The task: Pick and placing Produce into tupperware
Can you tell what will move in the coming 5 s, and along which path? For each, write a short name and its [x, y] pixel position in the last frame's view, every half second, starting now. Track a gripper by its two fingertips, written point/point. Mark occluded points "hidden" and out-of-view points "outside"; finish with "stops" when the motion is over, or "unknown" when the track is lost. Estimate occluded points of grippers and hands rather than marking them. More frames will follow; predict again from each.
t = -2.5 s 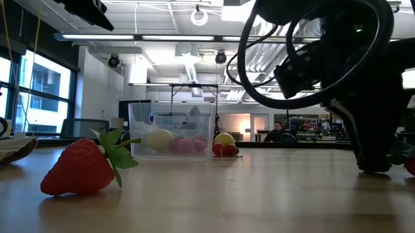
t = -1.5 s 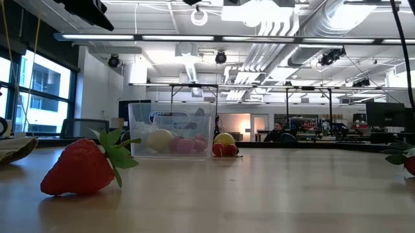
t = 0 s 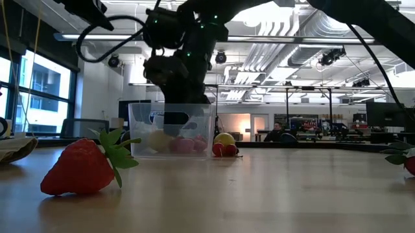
blueberry: [171, 131] [169, 133] [162, 146] stops
robot's right gripper: [169, 131]/[173, 133] [165, 135]/[170, 138] [163, 134]/[169, 138] [167, 97]/[174, 102] [225, 50]/[232, 55] [301, 43]/[305, 50] [382, 85]/[388, 96] [393, 94]/[401, 107] [409, 122]/outside [412, 159]/outside outside

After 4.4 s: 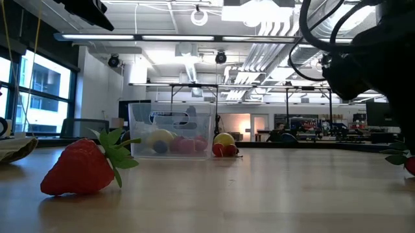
strawberry with green leaves: [412, 162] [412, 162] [412, 162] [413, 161] [413, 158] [390, 140] [329, 98] [269, 56] [222, 32] [196, 34] [177, 107]
robot's right gripper: outside [414, 169]/outside outside outside outside outside [369, 136]/[378, 146] [272, 72]/[278, 85] [212, 10]/[215, 23] [186, 29]/[192, 37] [170, 107]/[176, 111]

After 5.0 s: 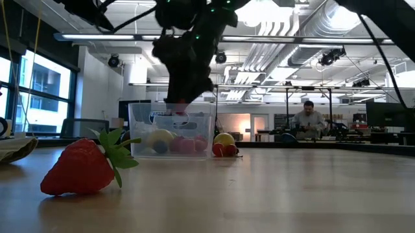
strawberry with green leaves: [177, 107] [176, 124] [173, 136] [172, 142] [173, 145] stops
robot's right gripper: [170, 107]/[176, 111] [170, 128]/[175, 131] [167, 136]/[173, 140] [164, 134]/[173, 140] [161, 123]/[171, 129] [157, 83]/[167, 89] [175, 78]/[185, 85] [183, 80]/[193, 87] [183, 77]/[192, 85] [229, 97]/[246, 107] [220, 119]/[238, 130]

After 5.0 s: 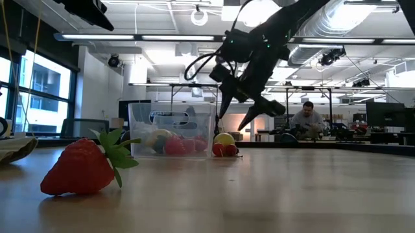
yellow lemon: [224, 143] [224, 143] [231, 144] [247, 144] [244, 143] [244, 144] [247, 144] [250, 144] [254, 144] [251, 137] [237, 89]
dark red cherry: [231, 150] [231, 150] [239, 150] [244, 150] stops
small dark berry: [236, 151] [236, 151] [244, 151] [259, 152] stops
robot's right gripper: [220, 119]/[238, 130] [216, 130]/[234, 141] [221, 138]/[240, 148] [239, 145]/[258, 153] [236, 144]/[254, 152] [232, 143]/[250, 152] [235, 148]/[258, 155] [238, 149]/[260, 155] [243, 151]/[262, 155] [238, 142]/[255, 147] [226, 94]/[240, 99]

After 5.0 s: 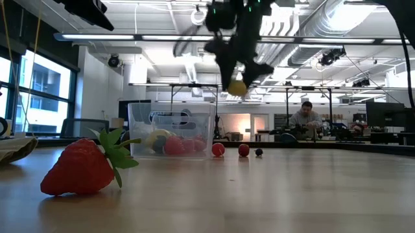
yellow lemon: [237, 89] [202, 73] [185, 95] [187, 120] [192, 130] [199, 140] stops
robot's right gripper: [226, 94]/[240, 99] [183, 33]/[191, 45] [175, 107]/[181, 111] [179, 124]/[186, 127] [177, 126]/[184, 129] [176, 126]/[185, 129] [168, 85]/[177, 94] [198, 36]/[202, 47] [256, 86]/[254, 92] [270, 115]/[267, 117] [277, 128]/[272, 129]

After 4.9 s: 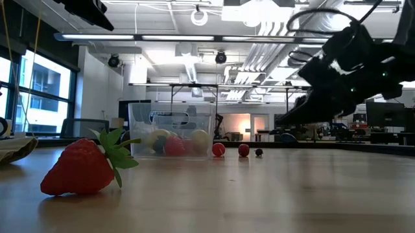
blueberry: [159, 147] [159, 147] [159, 147] [159, 147] [159, 147] [159, 147] [159, 147] [159, 147] [159, 147] [159, 147] [177, 147]
strawberry with green leaves: [174, 146] [174, 146] [174, 146] [174, 146] [174, 146] [174, 146] [174, 146] [174, 146] [174, 146] [174, 146] [191, 146]
yellow lemon: [200, 140] [200, 140] [200, 140] [200, 140] [200, 140] [200, 140] [200, 140] [200, 140] [200, 140] [200, 140] [213, 141]
bright red cherry: [219, 150] [219, 150] [219, 150] [219, 150] [219, 150] [219, 150] [219, 150] [219, 150] [219, 150] [219, 150] [235, 150]
clear plastic container: [171, 131] [171, 131] [171, 131] [171, 131] [171, 131] [171, 131] [171, 131] [171, 131] [171, 131] [171, 131] [189, 131]
robot's right gripper: [279, 123]/[275, 124] [262, 139]/[259, 140] [259, 153]/[257, 152] [257, 158]/[255, 157] [261, 166]/[260, 165] [262, 167]/[261, 166] [261, 165]/[260, 164] [249, 121]/[249, 121] [205, 77]/[205, 78] [194, 120]/[195, 120] [194, 136]/[194, 137]

